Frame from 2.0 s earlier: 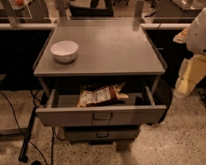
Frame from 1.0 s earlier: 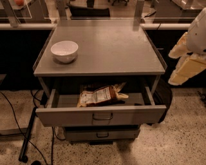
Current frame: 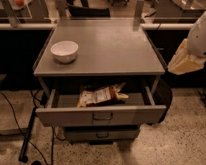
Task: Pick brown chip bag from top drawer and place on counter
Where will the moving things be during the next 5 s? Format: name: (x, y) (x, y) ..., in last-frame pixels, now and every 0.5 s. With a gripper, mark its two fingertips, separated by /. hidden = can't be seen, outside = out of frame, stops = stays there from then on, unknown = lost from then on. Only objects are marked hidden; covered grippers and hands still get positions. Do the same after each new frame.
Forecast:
robot gripper: (169, 67)/(169, 71) (164, 72)/(164, 76) (155, 77)/(155, 80) (144, 79)/(145, 82) (134, 81)/(135, 84) (129, 83)/(129, 87) (124, 85)/(124, 89) (121, 88)/(120, 91) (117, 90)/(117, 93) (118, 86)/(115, 97) (119, 81)/(113, 101)

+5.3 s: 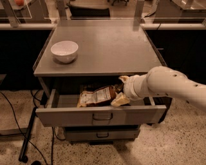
brown chip bag: (100, 95) (100, 95) (100, 95) (100, 95) (100, 95) (100, 95) (100, 95) (99, 96) (100, 95) (102, 95) (107, 96)
robot gripper: (119, 78)/(112, 104) (117, 79)/(110, 103) (115, 80)/(108, 102) (113, 81)/(106, 101) (111, 82)/(105, 102) (111, 82)/(104, 104) (111, 84)/(105, 102) (109, 87)/(106, 99) (110, 89)/(107, 97) (112, 89)/(109, 96) (115, 89)/(112, 96)

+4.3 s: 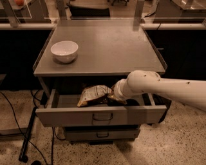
brown chip bag: (101, 95) (105, 96) (109, 96) (112, 94) (115, 92) (118, 91) (120, 90) (121, 89) (120, 90) (120, 90) (123, 90)
robot gripper: (111, 89)/(108, 96) (114, 89)/(111, 96) (117, 88)/(114, 95) (120, 86)/(118, 93) (124, 84)/(121, 91) (127, 83)/(124, 89) (129, 82)/(126, 89) (131, 82)/(128, 88) (130, 82)/(127, 89) (130, 81)/(127, 88) (133, 80)/(130, 87)

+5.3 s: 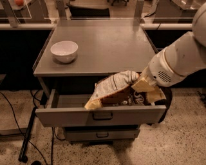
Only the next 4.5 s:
brown chip bag: (125, 89) (128, 87) (129, 85) (129, 71) (129, 56) (123, 47) (118, 40) (117, 42) (117, 47) (117, 50)
robot gripper: (135, 79)/(132, 87) (138, 75)/(134, 83) (139, 73)/(135, 81) (138, 59)/(134, 66) (138, 44)/(134, 52) (133, 36)/(129, 43) (128, 30)/(125, 36) (127, 33)/(124, 39) (128, 39)/(125, 45) (128, 43)/(125, 48)

